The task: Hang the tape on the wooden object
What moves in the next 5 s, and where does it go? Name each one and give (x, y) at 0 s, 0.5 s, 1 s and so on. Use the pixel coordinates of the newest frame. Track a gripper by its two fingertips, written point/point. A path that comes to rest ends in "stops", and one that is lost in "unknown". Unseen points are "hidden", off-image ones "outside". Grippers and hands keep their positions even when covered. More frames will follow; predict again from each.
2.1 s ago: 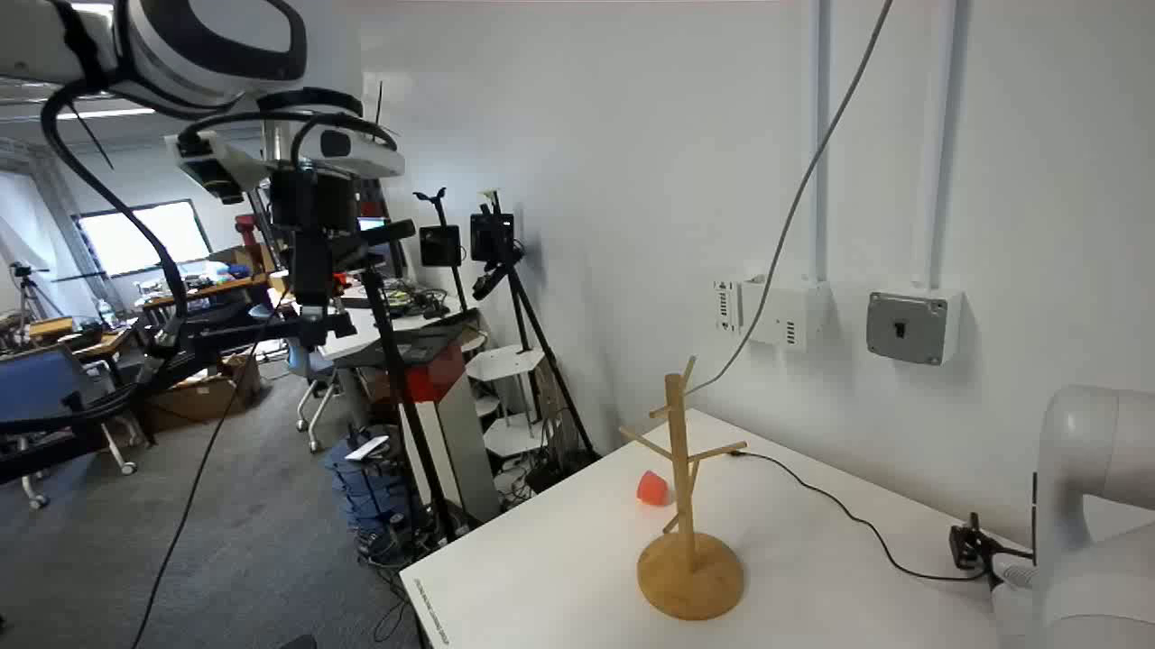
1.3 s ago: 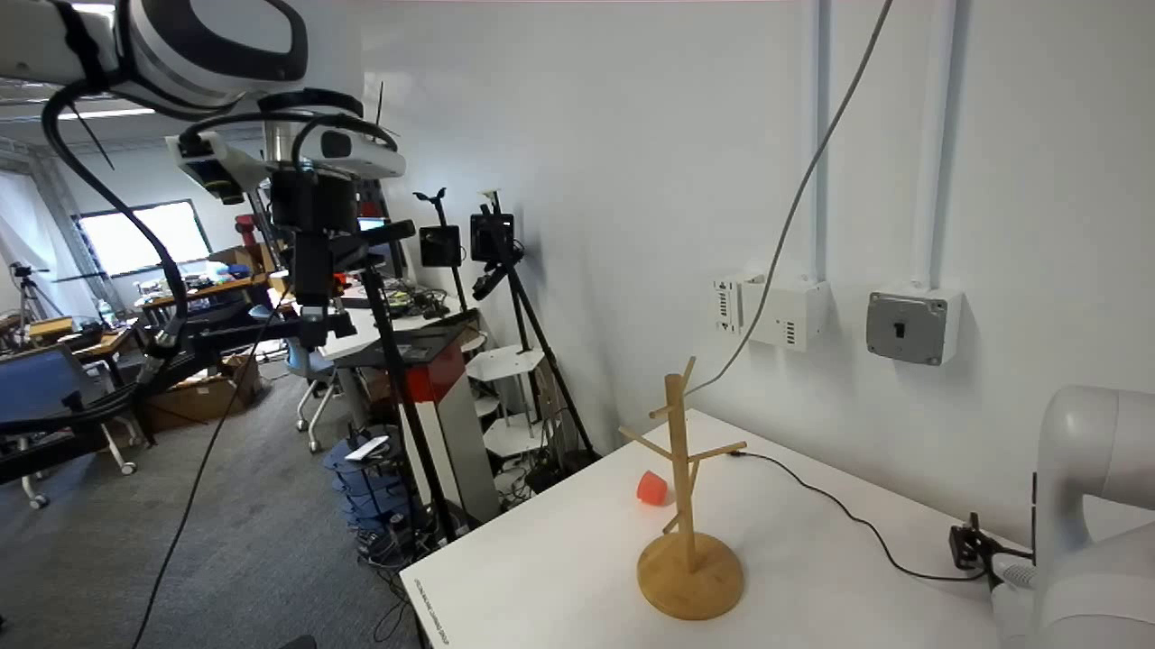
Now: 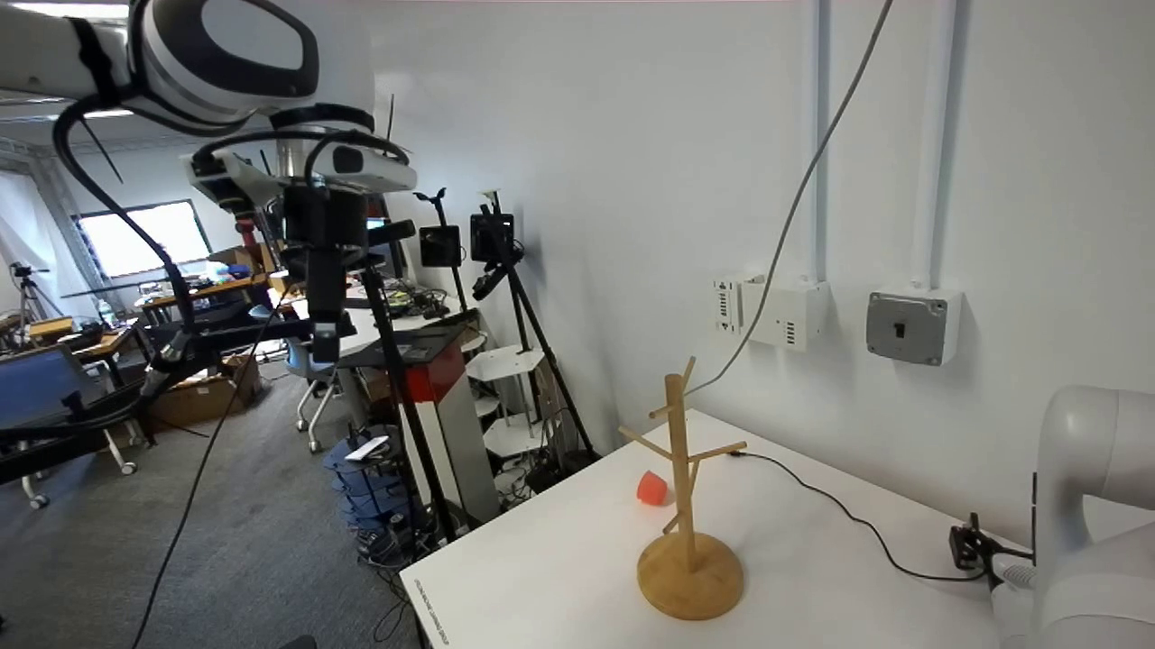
gripper: (330, 360)/(334, 352) (385, 429)/(380, 410) (459, 495)/(438, 463) (509, 516)/(482, 480) (509, 518)/(482, 481) (517, 553)/(492, 512) (543, 576)/(521, 533) (557, 576)/(538, 532) (559, 575)/(541, 531) (564, 600)/(546, 550) (568, 634)/(545, 576)

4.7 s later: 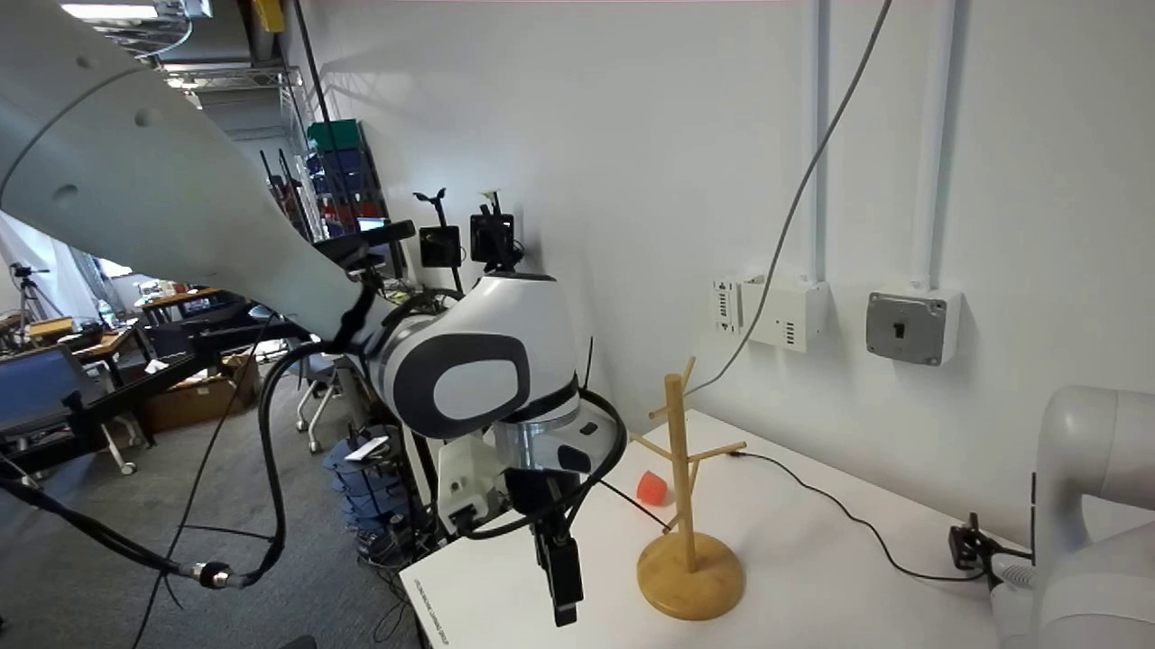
gripper: (567, 618)/(548, 564) (568, 636)/(544, 579) (568, 637)/(543, 580) (567, 640)/(544, 582) (579, 630)/(557, 572) (608, 606)/(586, 551) (613, 625)/(592, 566) (612, 631)/(591, 572) outside/(601, 625) outside/(607, 646) outside

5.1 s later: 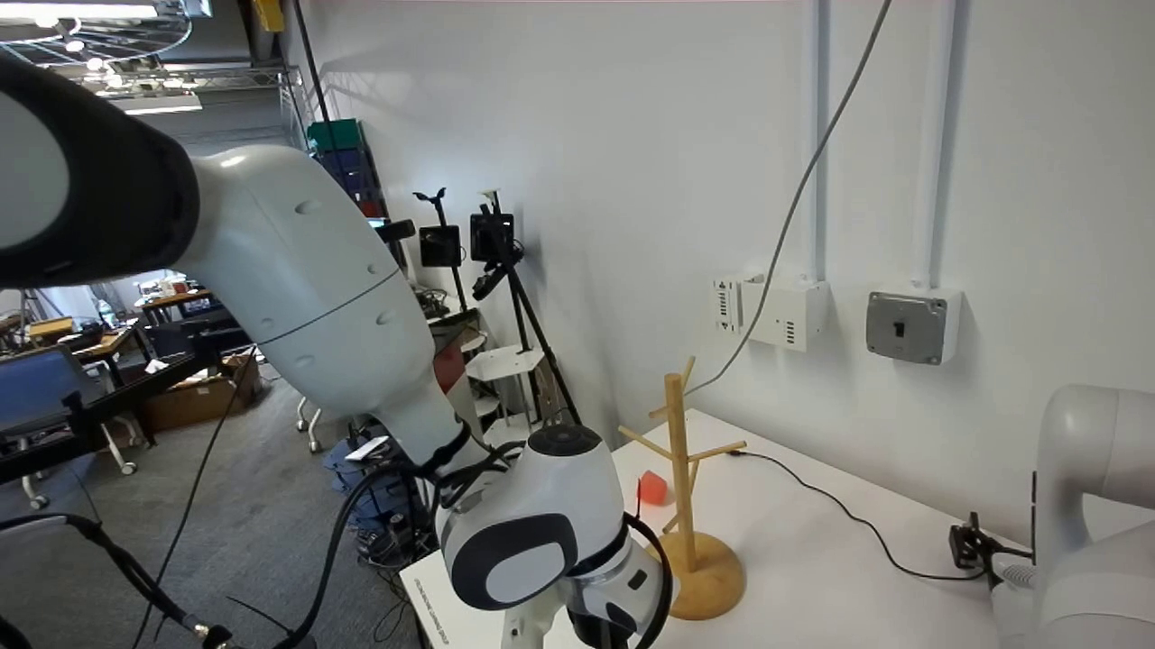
beige masking tape roll: hidden hidden hidden hidden hidden hidden (630, 629) (621, 617) (632, 600) (637, 564) (641, 546)
gripper: outside outside outside outside outside (646, 646)/(640, 630) (621, 603)/(613, 588) (604, 590)/(595, 577) (611, 578)/(600, 566) (619, 532)/(609, 520) (623, 512)/(613, 499)

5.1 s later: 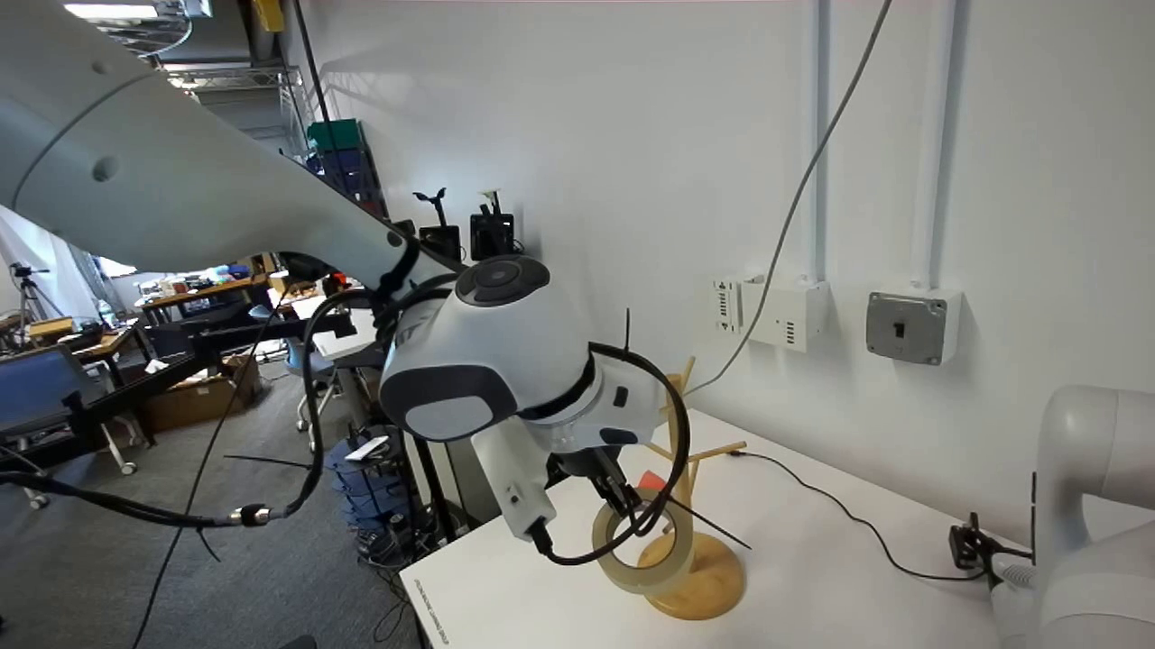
beige masking tape roll: (643, 543) (640, 552) (637, 561) (635, 582) (634, 582) (621, 568) (595, 538) (579, 523) (582, 495) (595, 467) (600, 441)
gripper: (625, 513)/(615, 500) (625, 518)/(615, 505) (621, 528)/(612, 514) (618, 551)/(607, 538) (615, 552)/(605, 539) (613, 551)/(603, 538) (579, 511)/(568, 500) (559, 500)/(549, 489) (562, 473)/(552, 464) (573, 446)/(562, 438) (579, 423)/(568, 416)

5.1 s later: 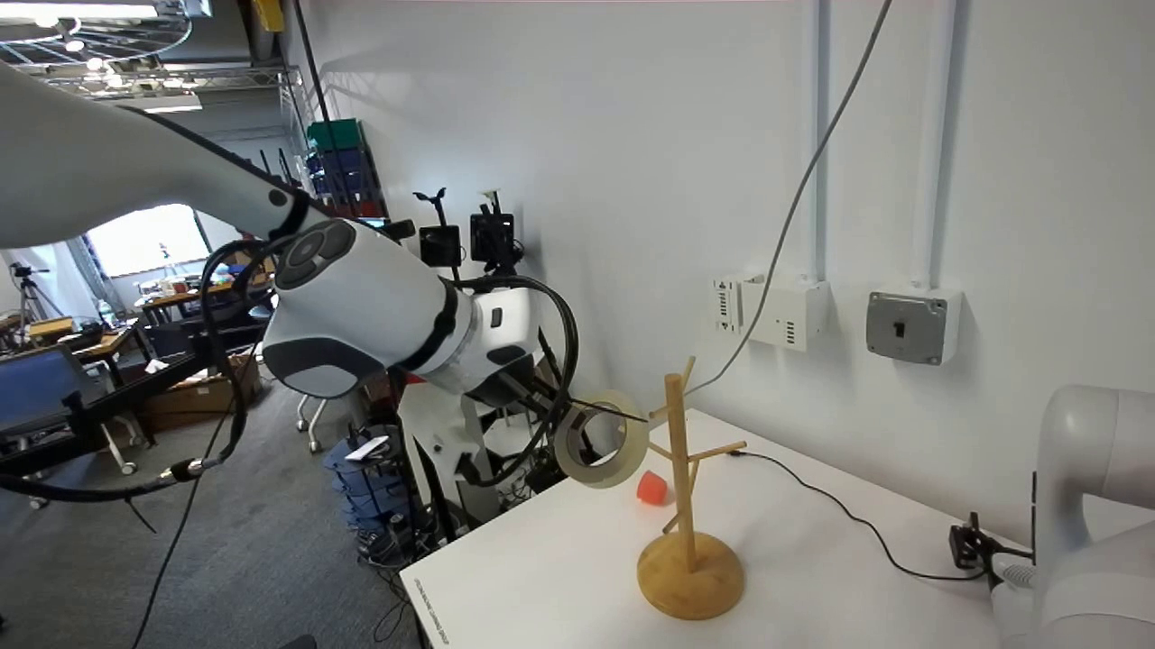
beige masking tape roll: (601, 438) (603, 425) (606, 414) (609, 398) (641, 415) (673, 433) (690, 446) (656, 438) (646, 420) (641, 418) (672, 425)
gripper: (579, 421)/(568, 413) (581, 408)/(570, 400) (585, 395)/(575, 388) (585, 380)/(574, 373) (586, 389)/(575, 381) (632, 399)/(620, 390) (660, 427)/(646, 416) (628, 419)/(614, 409) (620, 405)/(606, 396) (615, 403)/(601, 394) (627, 425)/(591, 401)

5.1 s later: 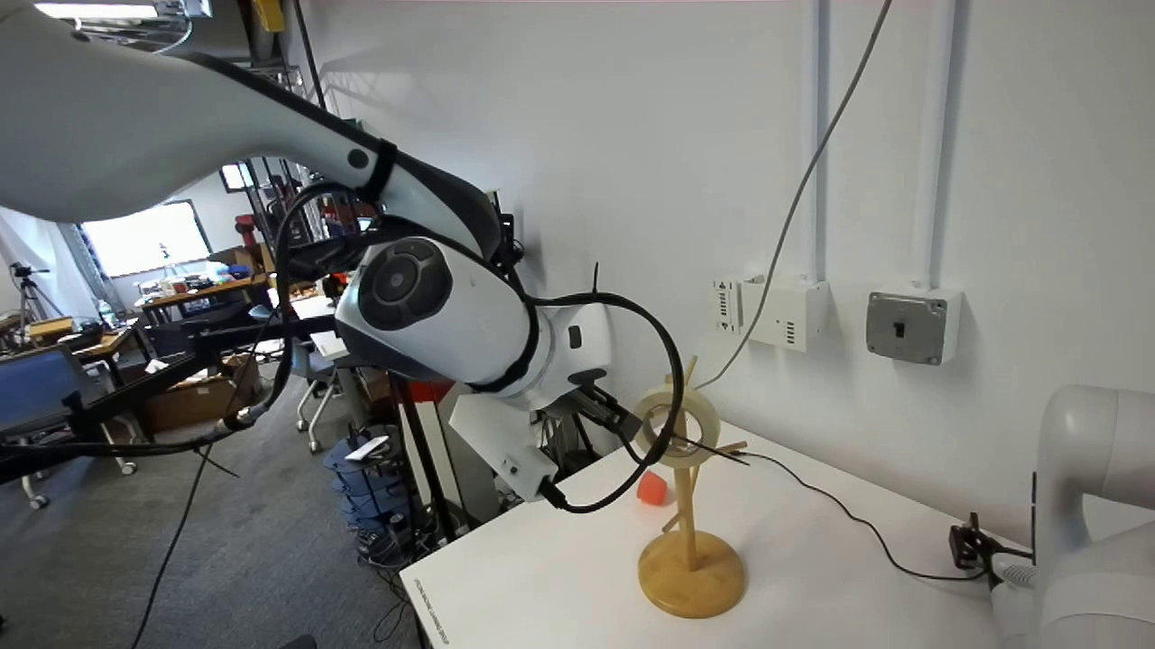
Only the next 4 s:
gripper: (630, 428)/(590, 401) (634, 452)/(585, 415) (614, 497)/(569, 454) (601, 502)/(555, 457) stops

